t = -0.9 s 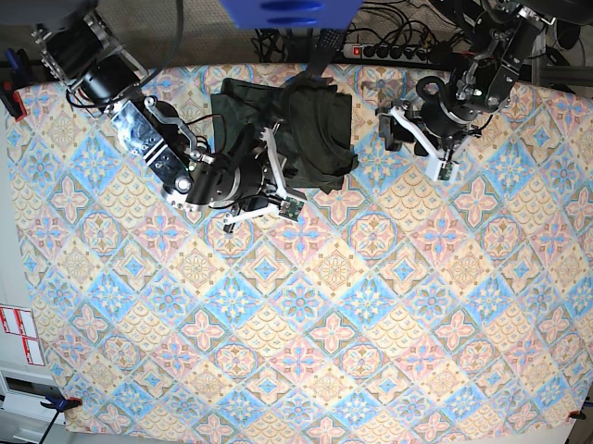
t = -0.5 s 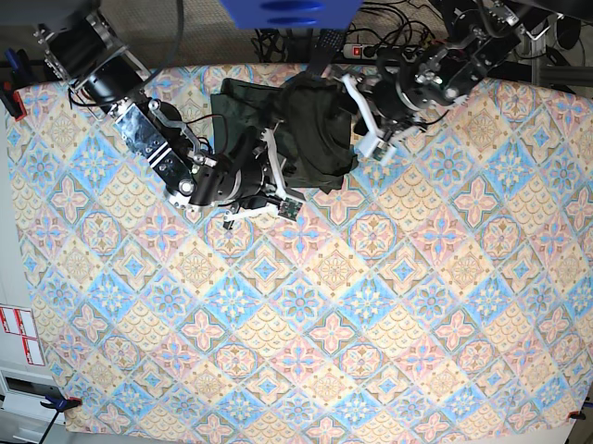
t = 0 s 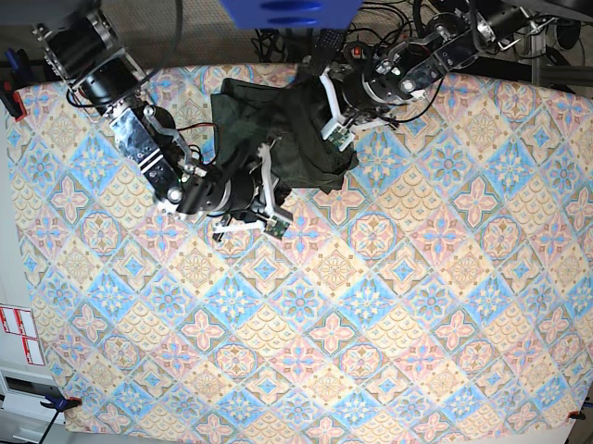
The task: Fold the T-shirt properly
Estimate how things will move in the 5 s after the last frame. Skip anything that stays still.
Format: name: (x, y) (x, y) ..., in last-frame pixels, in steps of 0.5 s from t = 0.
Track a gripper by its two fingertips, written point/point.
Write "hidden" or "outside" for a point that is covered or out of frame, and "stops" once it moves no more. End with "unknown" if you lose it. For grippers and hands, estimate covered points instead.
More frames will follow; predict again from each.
dark green T-shirt: (284, 133) (291, 135) (298, 136) (303, 140) (298, 154) (290, 170) (285, 176) (284, 177) (283, 177) (254, 199) (231, 215)
robot's left gripper: (334, 109)/(321, 99) (400, 140)/(386, 134) (394, 143)/(378, 138) (381, 120)/(366, 113) (359, 175)/(344, 170) (305, 213)/(291, 207) (371, 226)/(357, 219) (438, 217)/(422, 218) (450, 205)/(434, 208) stops
robot's right gripper: (276, 182)/(272, 189) (278, 177)/(274, 184) (265, 181)/(261, 187) (228, 179)/(223, 184) (234, 138)/(229, 144) (237, 125)/(233, 131) (232, 135)/(228, 141) (299, 153)/(295, 160) (325, 127)/(325, 128) (280, 151)/(280, 151) (239, 157)/(238, 157)

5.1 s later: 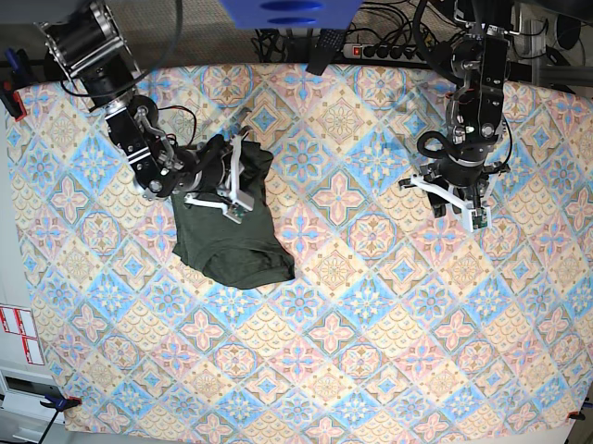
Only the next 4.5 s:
dark green T-shirt: (227, 217) (201, 244) stops
robot's left gripper: (448, 205)/(432, 207) (442, 203)/(426, 206) (441, 199)/(426, 202) (441, 198)/(425, 200) (445, 173)/(429, 175) (469, 104)/(453, 105) (470, 33)/(457, 32) outside outside (396, 23)/(387, 18)
robot's right gripper: (233, 160)/(233, 161) (190, 197)/(190, 197) (232, 182)/(232, 182) (215, 218)/(215, 218) (193, 217)/(192, 217) (118, 113)/(118, 113) (121, 31)/(120, 31) outside outside outside

